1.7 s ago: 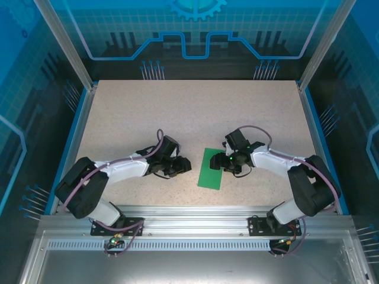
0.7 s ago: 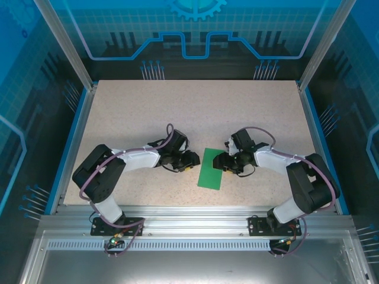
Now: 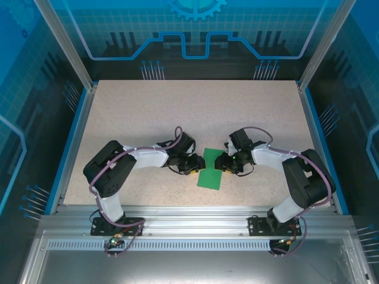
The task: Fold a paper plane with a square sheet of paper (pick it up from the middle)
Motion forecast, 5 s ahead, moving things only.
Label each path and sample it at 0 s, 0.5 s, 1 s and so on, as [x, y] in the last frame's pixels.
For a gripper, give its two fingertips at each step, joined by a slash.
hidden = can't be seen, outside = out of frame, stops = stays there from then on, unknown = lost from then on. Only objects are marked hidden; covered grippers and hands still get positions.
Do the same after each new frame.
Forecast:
robot's left gripper: [198, 171]/[204, 169] [198, 171]/[205, 169] [203, 171]/[209, 169] [204, 172]/[210, 169] [200, 171]/[206, 168] [194, 172]/[201, 169] [195, 174]/[203, 171] [198, 175]/[205, 172] [202, 173]/[209, 170] [176, 166]/[183, 162] [160, 166]/[167, 160]
robot's right gripper: [216, 168]/[223, 170] [214, 167]/[221, 169] [214, 167]/[221, 170] [215, 169]/[221, 170] [216, 168]/[222, 170] [214, 170]/[220, 172] [215, 170]/[220, 172] [215, 171]/[220, 172] [215, 171]/[220, 172] [206, 167]/[218, 165] [195, 183]/[209, 177]

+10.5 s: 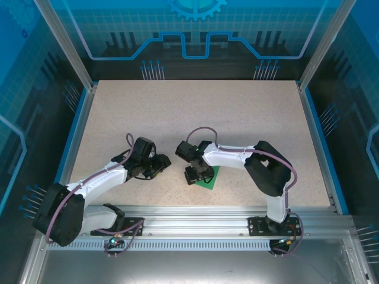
robot's left gripper: [161, 170]/[169, 164] [161, 170]/[169, 164] [162, 170]/[169, 164] [161, 170]/[169, 164] [161, 170]/[169, 164] [161, 170]/[169, 164] [162, 170]/[169, 164] [162, 170]/[170, 165] [164, 170]/[171, 164] [183, 169]/[192, 166] [187, 171]/[196, 168]
robot's right gripper: [193, 182]/[204, 178] [194, 180]/[204, 178] [191, 182]/[204, 178] [194, 181]/[204, 178] [195, 179]/[204, 178] [193, 179]/[202, 178] [192, 178]/[202, 178] [192, 178]/[201, 178] [202, 173]/[214, 172] [212, 163]/[220, 164] [209, 144]/[218, 146]

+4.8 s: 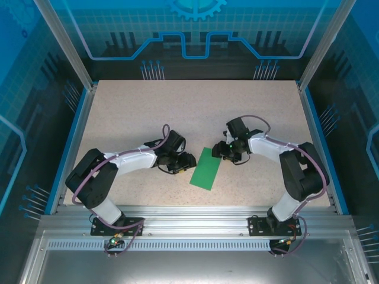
green paper sheet: [207, 169] [207, 169] [206, 170] [205, 170] [205, 170] [206, 170] [206, 169] [205, 166] [195, 156] [180, 148] [183, 153]
robot's left gripper: [186, 169]/[194, 166] [190, 175]/[198, 172] [189, 177]/[198, 175] [190, 177]/[199, 174] [187, 173]/[199, 170] [195, 175]/[202, 173] [200, 172]/[202, 171] [202, 170]/[202, 170] [193, 153]/[193, 153] [181, 152]/[182, 152] [192, 160]/[192, 160]
robot's right gripper: [214, 156]/[223, 158] [207, 148]/[216, 149] [208, 152]/[214, 152] [208, 153]/[213, 153] [208, 153]/[214, 153] [208, 152]/[214, 153] [222, 145]/[233, 146] [221, 177]/[233, 176] [230, 171]/[243, 171] [228, 170]/[242, 170] [205, 180]/[217, 173]

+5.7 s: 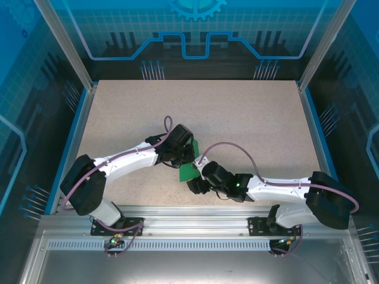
robot's left gripper: [192, 159]/[192, 159] [193, 161]/[193, 161] [193, 161]/[193, 161] [193, 161]/[193, 161] [184, 161]/[194, 157] [173, 165]/[184, 160] [174, 166]/[182, 163] [180, 167]/[186, 165] [183, 167]/[188, 166] [184, 167]/[189, 165] [186, 165]/[190, 163]
robot's right gripper: [190, 181]/[200, 172] [188, 174]/[197, 167] [190, 173]/[196, 169] [196, 171]/[197, 170] [195, 170]/[195, 170] [191, 169]/[191, 169] [192, 167]/[193, 166] [195, 167]/[195, 166] stops

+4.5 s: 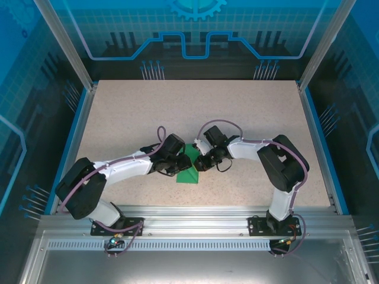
robot's right gripper: [195, 168]/[197, 168] [196, 168]/[197, 167] [194, 167]/[196, 166] [195, 167]/[196, 167] [196, 168]/[197, 167] [196, 167]/[197, 167] [196, 167]/[197, 167] [196, 167]/[197, 167] [195, 167]/[197, 166] [197, 162]/[200, 161] [192, 178]/[193, 177]

